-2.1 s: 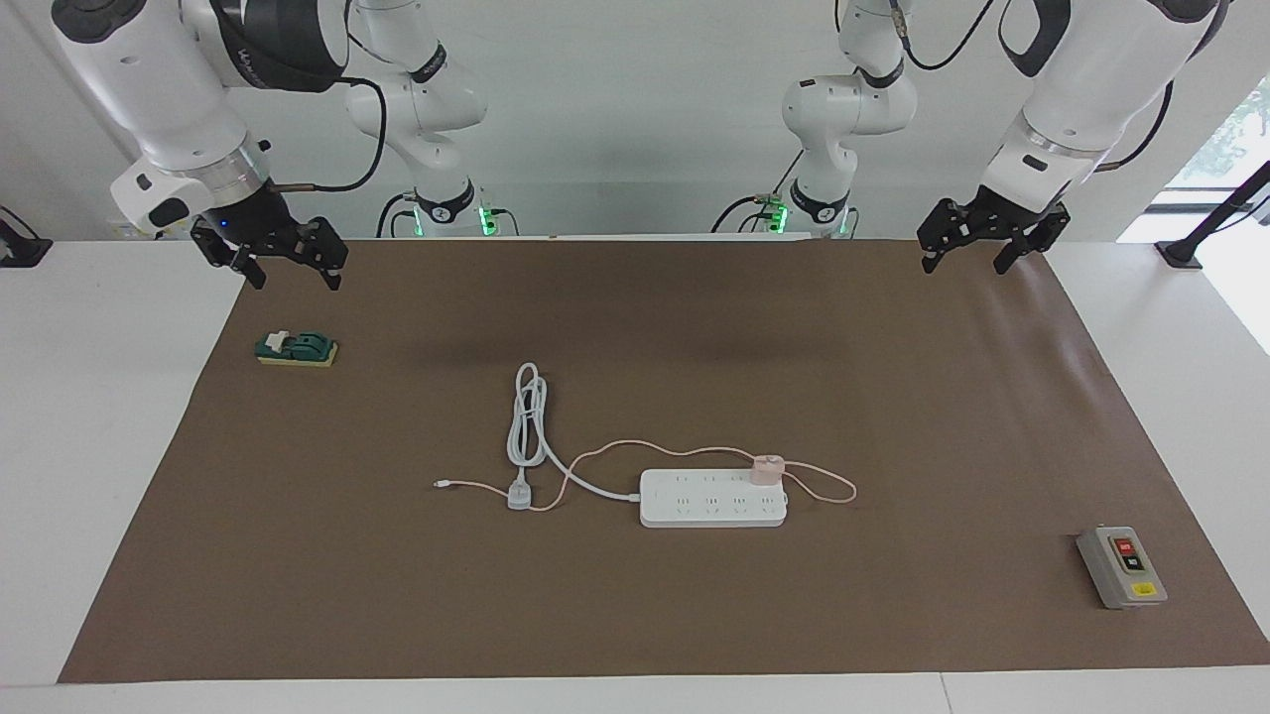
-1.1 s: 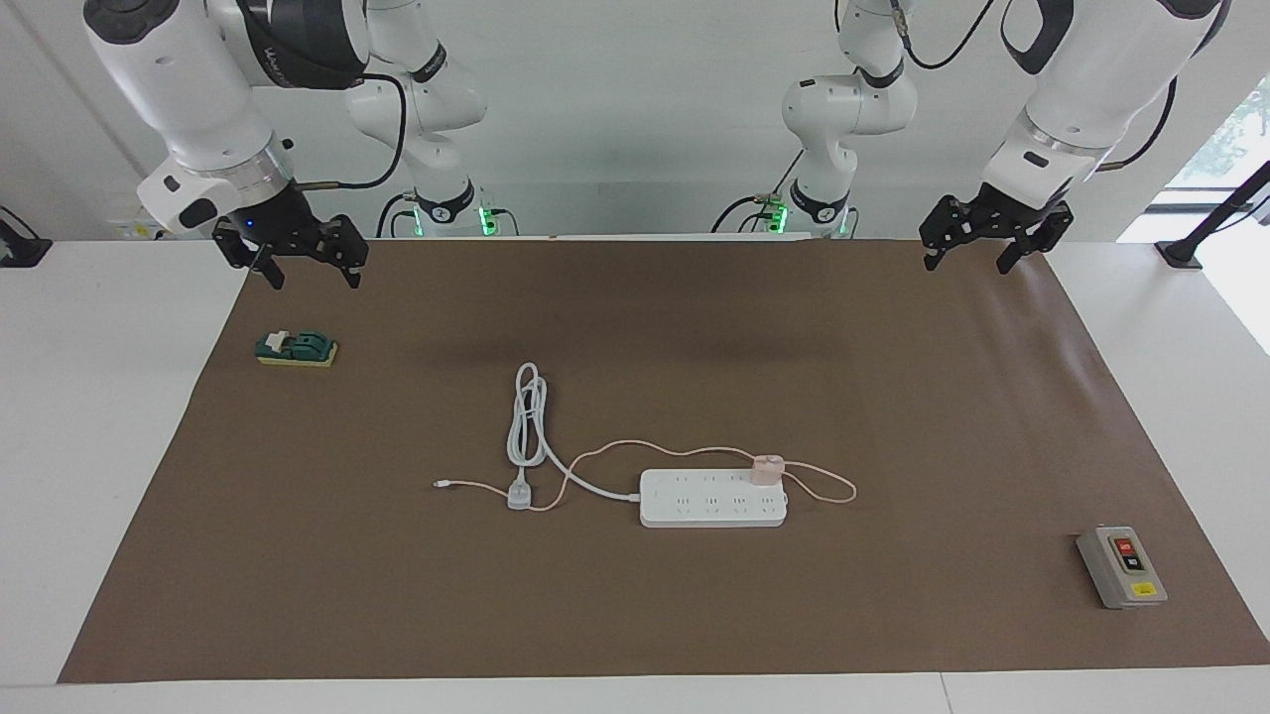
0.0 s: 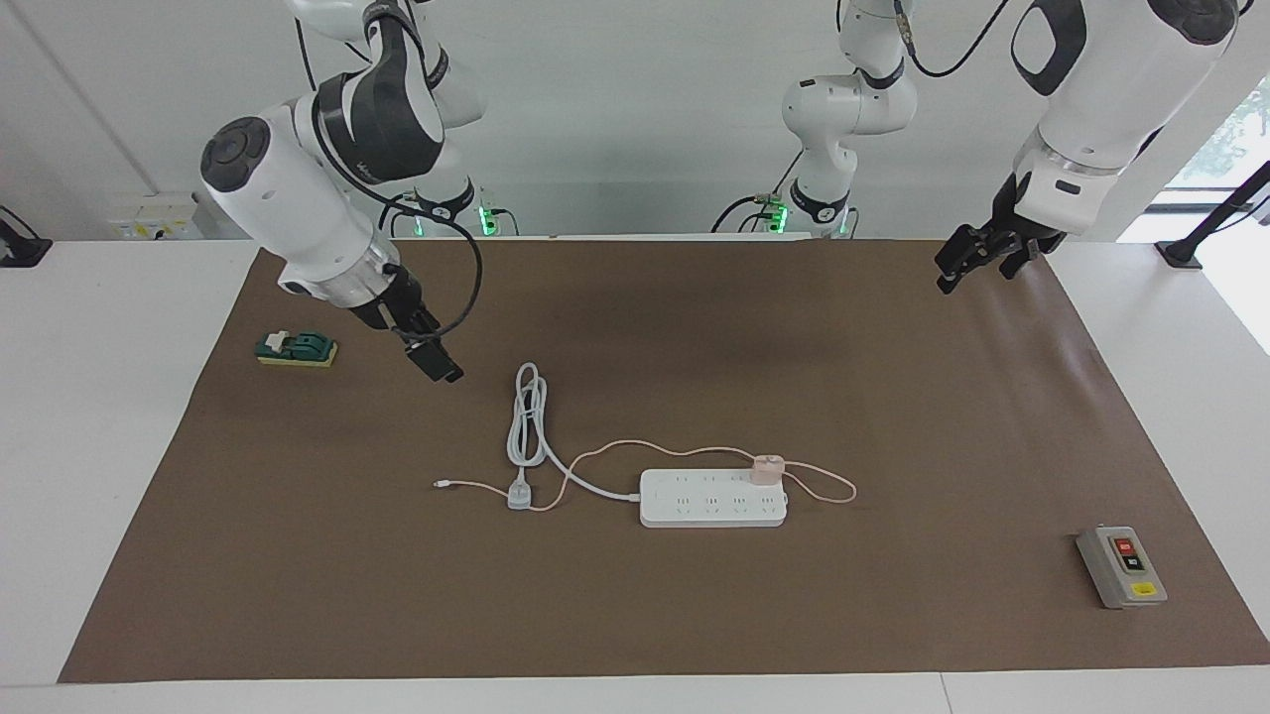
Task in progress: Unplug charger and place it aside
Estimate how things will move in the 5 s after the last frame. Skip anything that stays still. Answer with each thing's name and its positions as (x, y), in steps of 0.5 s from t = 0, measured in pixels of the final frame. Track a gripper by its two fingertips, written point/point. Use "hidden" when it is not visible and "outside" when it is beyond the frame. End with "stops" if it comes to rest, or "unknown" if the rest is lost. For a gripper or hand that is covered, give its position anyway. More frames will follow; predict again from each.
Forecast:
robot's left gripper: (949, 295)/(1002, 277) (947, 321)/(982, 287) (841, 404)/(858, 355) (840, 450)/(839, 395) (819, 484)/(807, 428) (778, 503)/(769, 448) stops
robot's right gripper: (452, 339)/(469, 385) (486, 360)/(488, 412) (540, 390)/(540, 444) (575, 426)/(578, 481) (613, 440)/(616, 493) (657, 438)/(663, 488) (658, 448)/(663, 496) (650, 456)/(653, 505) (640, 464)/(645, 512) (640, 475)/(645, 524) (658, 468)/(662, 518)

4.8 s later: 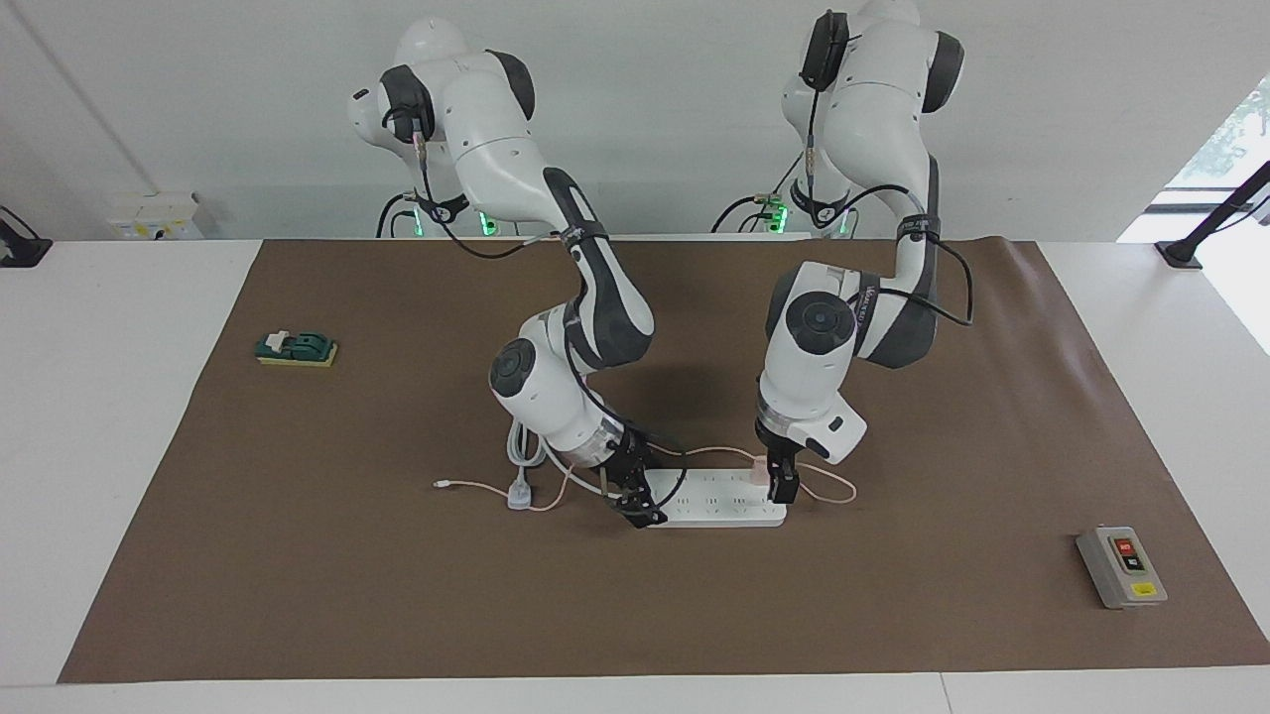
pink charger with cable: (768, 470) (768, 470) (768, 470) (768, 470) (768, 469) (768, 468) (780, 434) (817, 411) (851, 390) (875, 368) (878, 360)
robot's left gripper: (777, 495)/(768, 443) (777, 496)/(768, 444) (777, 496)/(768, 444) (777, 496)/(769, 445) (773, 482)/(771, 465) (773, 482)/(771, 465) (787, 446)/(786, 427) (816, 418)/(827, 404) (849, 396)/(867, 389) (869, 377)/(888, 374) (872, 364)/(889, 363)
robot's right gripper: (657, 469)/(662, 519) (658, 469)/(661, 520) (651, 473)/(654, 524) (650, 476)/(652, 523) (650, 476)/(652, 524) (650, 476)/(652, 524) (650, 476)/(653, 523) (650, 475)/(653, 523) (645, 466)/(647, 519) (624, 444)/(628, 496) (578, 409)/(576, 463)

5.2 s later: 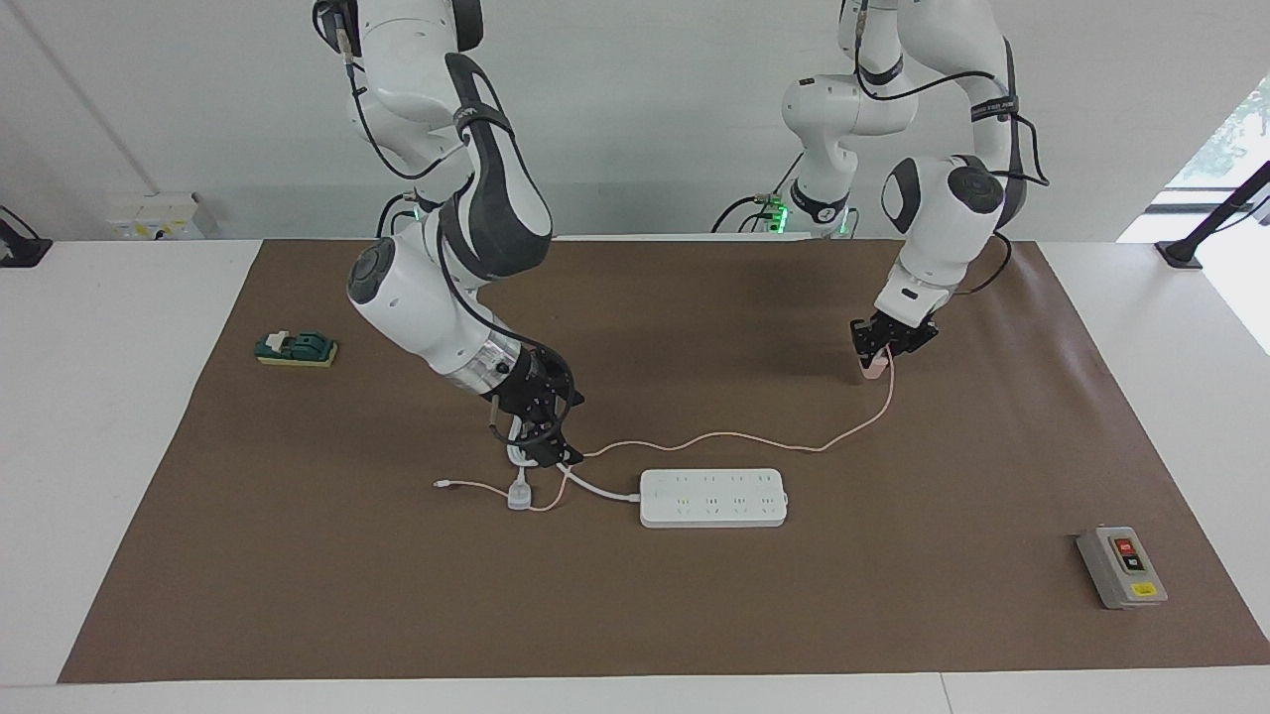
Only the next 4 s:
pink charger with cable: (873, 363) (886, 378) (897, 387) stops
robot's left gripper: (866, 365)/(882, 364) (875, 360)/(910, 359) (921, 330)/(975, 330) (1014, 289)/(1075, 286) (1039, 270)/(1101, 264) (977, 279)/(1040, 272) (946, 262)/(1009, 257) stops
robot's right gripper: (579, 404)/(578, 457) (555, 400)/(563, 449) (458, 371)/(500, 400) (369, 346)/(425, 357) (338, 325)/(402, 327) (294, 298)/(359, 297) (285, 291)/(353, 289) (290, 282)/(358, 279) (278, 276)/(346, 275)

